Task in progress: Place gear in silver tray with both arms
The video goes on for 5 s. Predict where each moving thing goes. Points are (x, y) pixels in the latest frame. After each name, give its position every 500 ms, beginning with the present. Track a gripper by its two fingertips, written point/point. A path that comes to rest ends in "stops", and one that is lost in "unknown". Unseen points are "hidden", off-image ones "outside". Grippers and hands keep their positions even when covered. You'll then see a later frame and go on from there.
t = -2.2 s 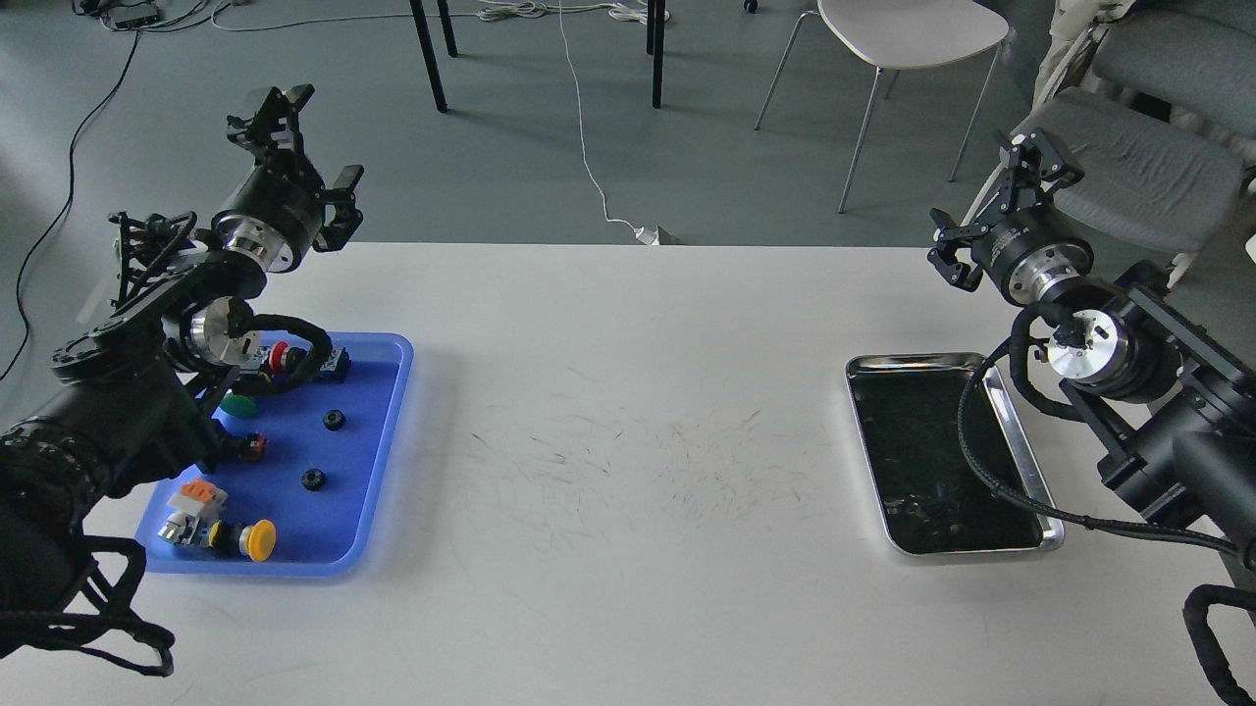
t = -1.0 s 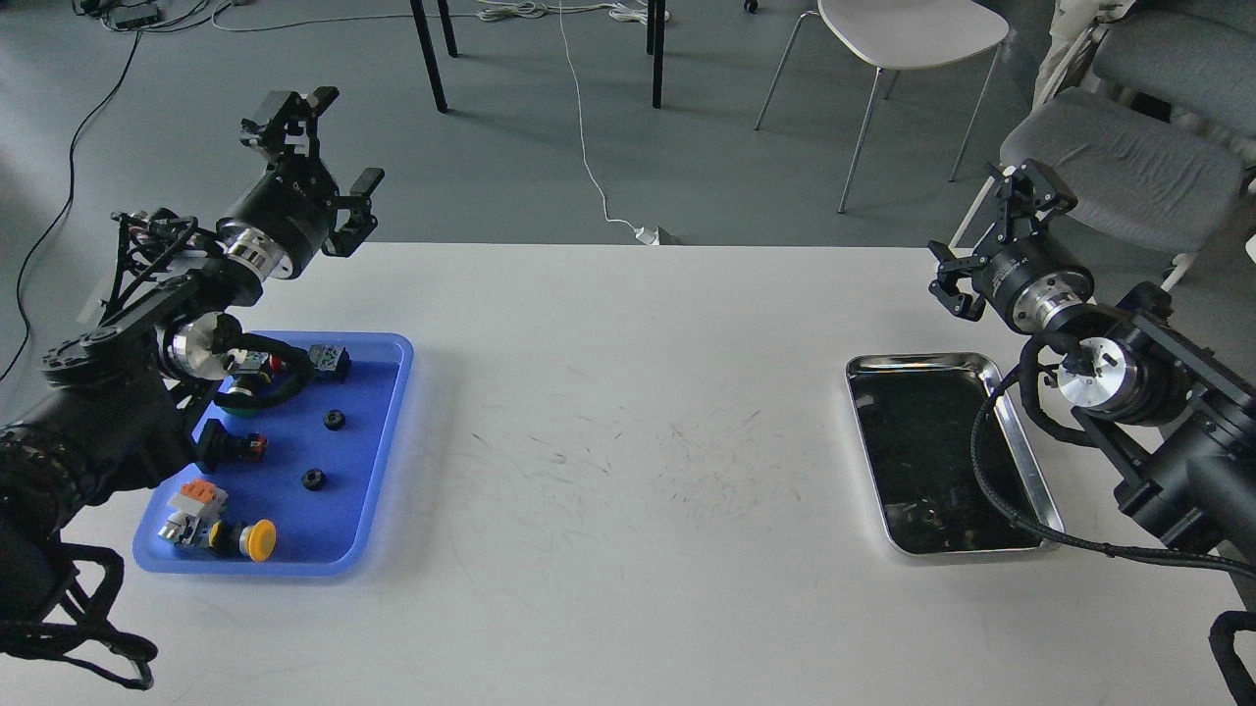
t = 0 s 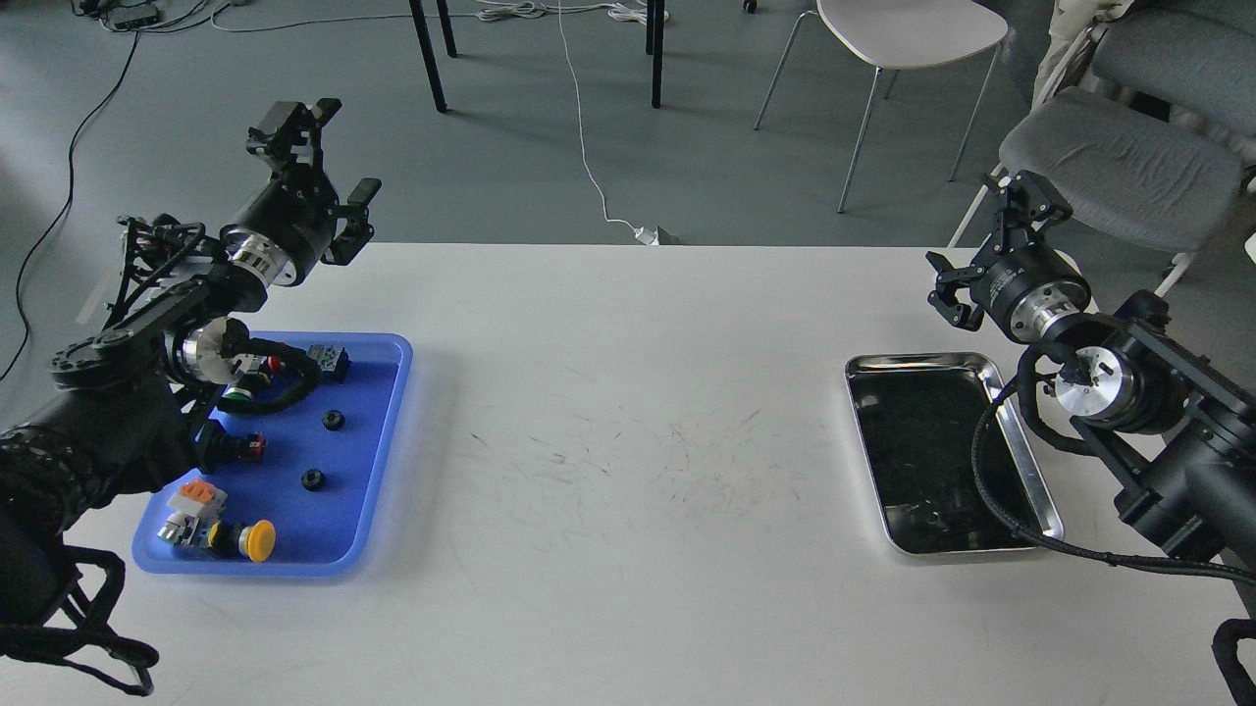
robot's left gripper: (327, 108)/(369, 180) (326, 106)/(367, 179) (325, 107)/(367, 179) (321, 108)/(363, 180) (323, 109)/(364, 181) (318, 107)/(360, 180) (318, 104)/(359, 177) (318, 106)/(359, 179) (327, 118)/(360, 191) (314, 114)/(348, 187) (299, 105)/(337, 178)
robot's right gripper: (985, 177)/(934, 248) (983, 177)/(933, 248) (983, 181)/(933, 251) (983, 185)/(933, 255) (983, 186)/(933, 256) (983, 186)/(933, 256) (984, 190)/(934, 260) (991, 188)/(940, 258) (990, 187)/(939, 257) (1005, 172)/(952, 243) (1014, 168)/(960, 239)

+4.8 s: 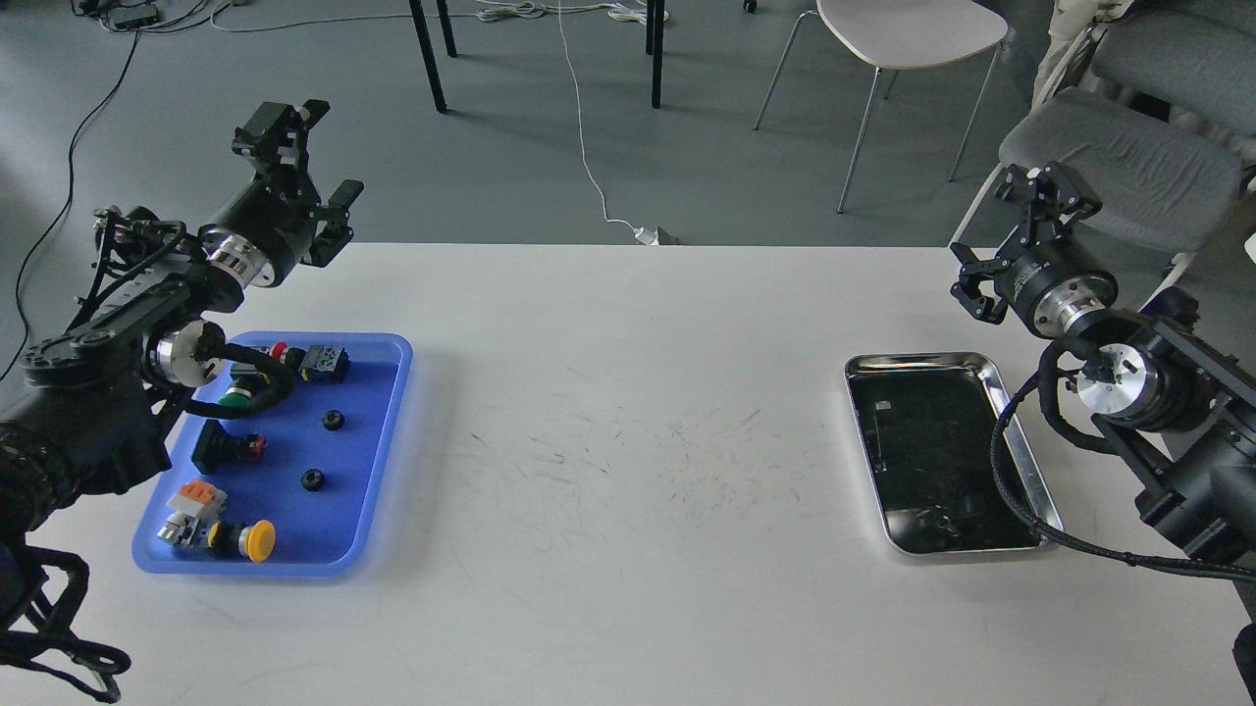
robot's left gripper: (313, 109)/(350, 182) (305, 127)/(330, 200) (253, 139)/(252, 207) (243, 142)/(234, 207) (360, 240)/(340, 291) (278, 256)/(244, 295) (264, 276)/(223, 310) (295, 350)/(235, 334) (328, 313)/(272, 304) (330, 346)/(272, 320) (367, 408)/(316, 367)

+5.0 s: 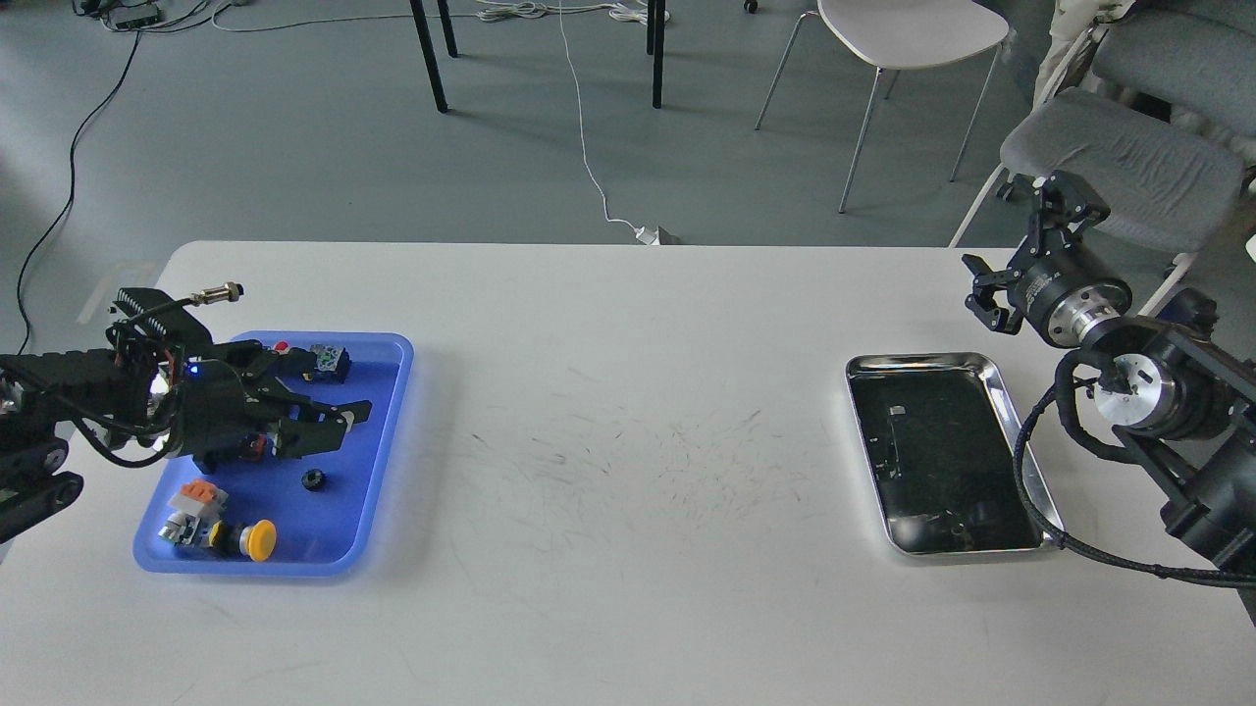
small black gear: hidden (334, 420) (334, 420) (334, 420) (334, 420) (335, 418) (336, 402) (357, 331) (471, 346) (607, 401) (700, 450)
robot's left gripper: (366, 409)/(315, 367) (371, 416)/(323, 383) (363, 421)/(318, 393) (359, 425)/(322, 401) (355, 426)/(325, 407) (356, 424)/(339, 413) (340, 410)/(330, 404) (336, 336)/(330, 331) (479, 350)/(474, 344) (640, 415)/(635, 408) (730, 471)/(726, 463)
robot's right gripper: (1020, 177)/(971, 250) (1031, 169)/(978, 242) (1038, 160)/(981, 232) (1039, 159)/(982, 231) (1038, 162)/(981, 233) (1037, 168)/(981, 239) (1034, 171)/(979, 242) (1033, 180)/(979, 250) stops

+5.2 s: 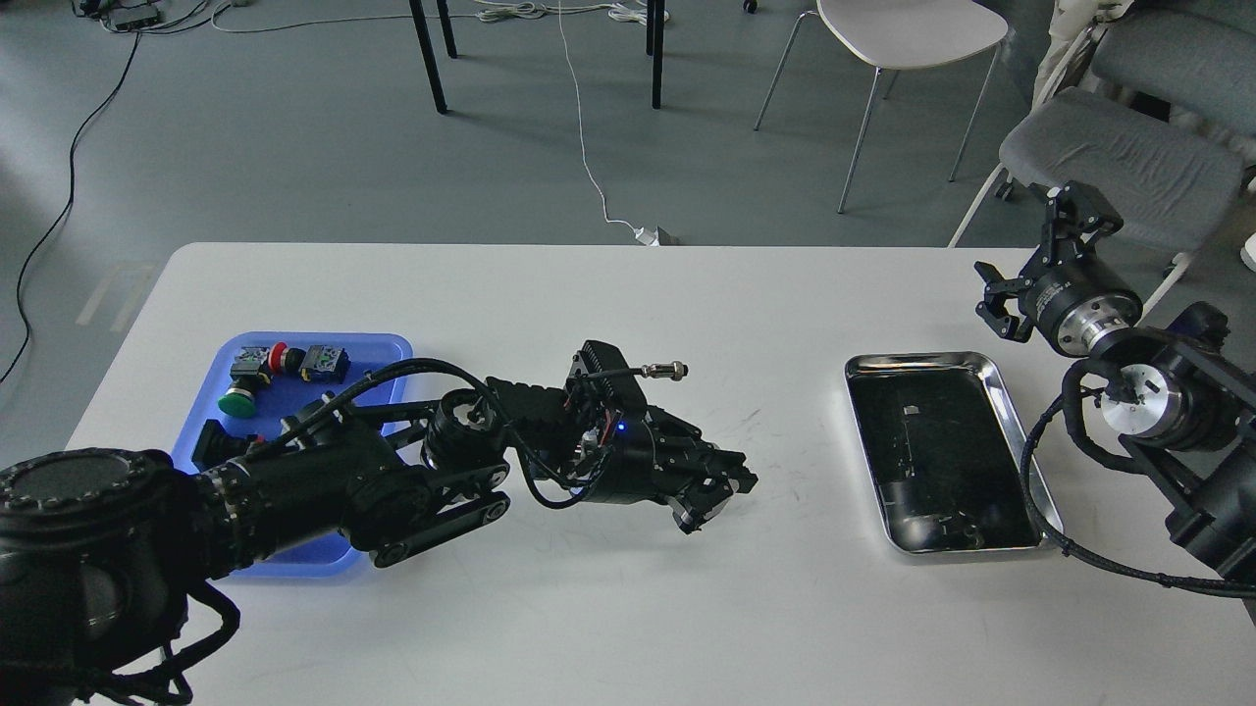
robot's left gripper: (750, 480)/(745, 472) (750, 481)/(744, 471) (752, 482)/(739, 463) (758, 481)/(737, 452) (691, 283)/(648, 267) (553, 128)/(510, 144) (353, 64)/(335, 122) (264, 85)/(280, 157) (194, 101)/(240, 177) (138, 70)/(206, 144) (138, 77)/(204, 151)
robot's right gripper: (1037, 186)/(985, 257) (1045, 185)/(992, 256) (1047, 186)/(995, 257) (1047, 188)/(995, 259) (1038, 198)/(993, 272) (1025, 165)/(995, 245) (1050, 103)/(1020, 190) (1002, 126)/(998, 206) (952, 177)/(977, 241) (864, 240)/(924, 268) (791, 314)/(856, 305)

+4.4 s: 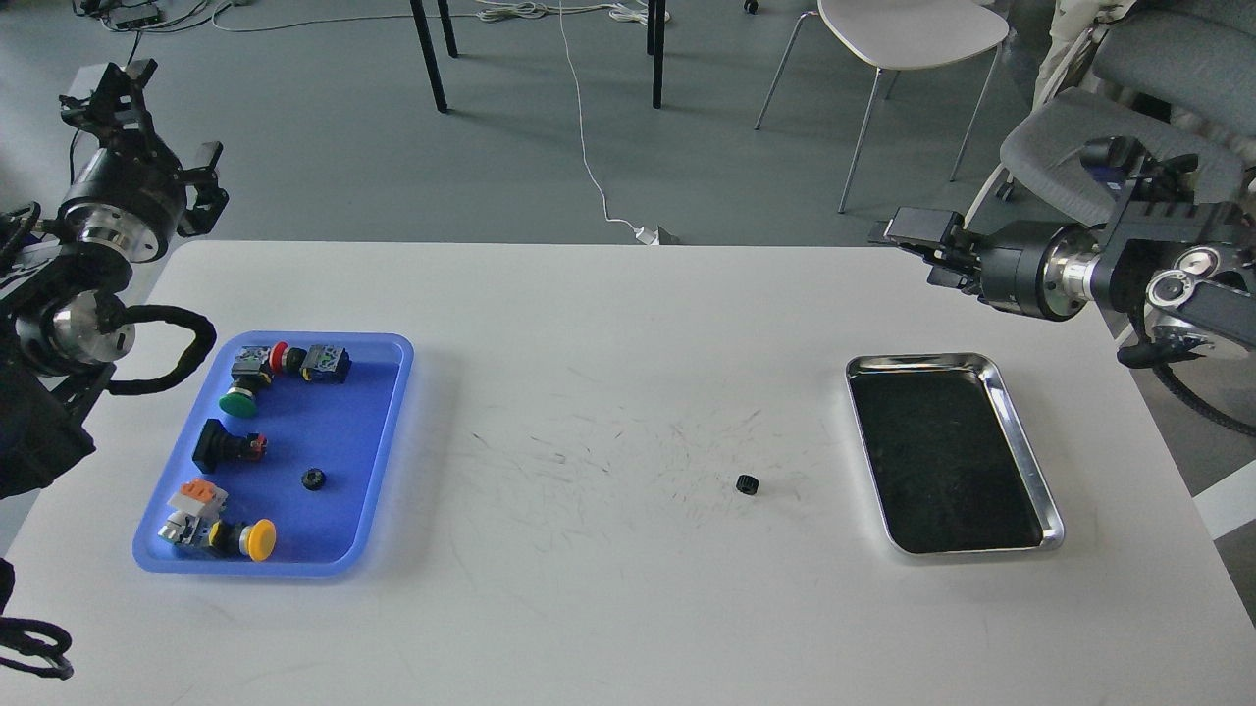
robot's left gripper: (139, 69)/(206, 144) (139, 77)/(205, 150) (134, 76)/(200, 150) (133, 79)/(198, 152) (124, 100)/(188, 172) (123, 109)/(187, 180) stops
robot's right gripper: (873, 233)/(927, 269) (795, 306)/(860, 299) (749, 396)/(807, 360) (738, 453)/(781, 406) (732, 485)/(763, 436) (736, 501)/(762, 456) (744, 506)/(766, 467) (734, 504)/(750, 475) (735, 505)/(748, 482) (743, 500)/(751, 485) (759, 492)/(760, 491)

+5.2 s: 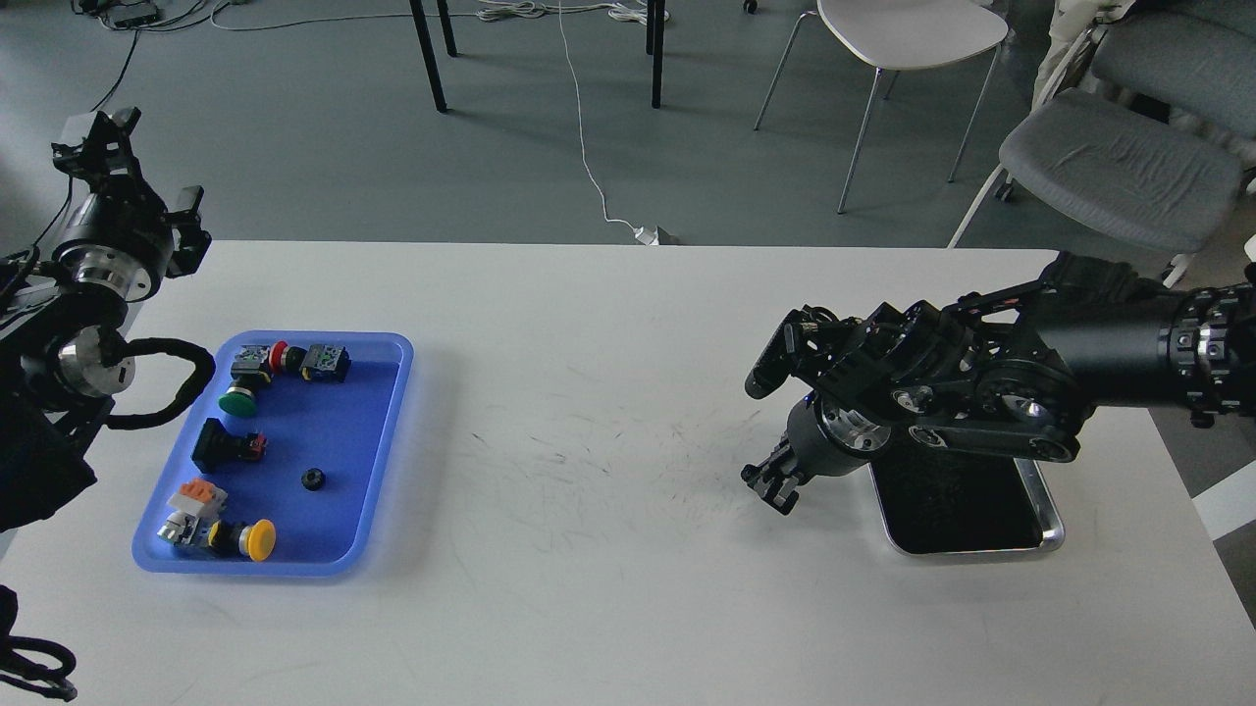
small black gear: (752, 475) (754, 437) (851, 418) (945, 400) (962, 400) (950, 405) (940, 426) (934, 438) stops
robot's left gripper: (124, 119)/(188, 189) (129, 121)/(191, 191) (147, 128)/(207, 197) (153, 131)/(213, 200) (155, 139)/(214, 207) (155, 139)/(214, 207) (162, 142)/(220, 209) (162, 141)/(220, 208) (163, 142)/(221, 209) (200, 151)/(241, 222) (184, 148)/(211, 222)
robot's right gripper: (762, 484)/(762, 483) (766, 444)/(767, 443) (871, 395)/(871, 395) (949, 406)/(950, 405) (978, 403)/(979, 402) (952, 411)/(954, 410) (952, 412)/(961, 406) (945, 407)/(960, 397) (929, 400)/(960, 380) (885, 322)/(934, 318) (903, 170)/(934, 205)

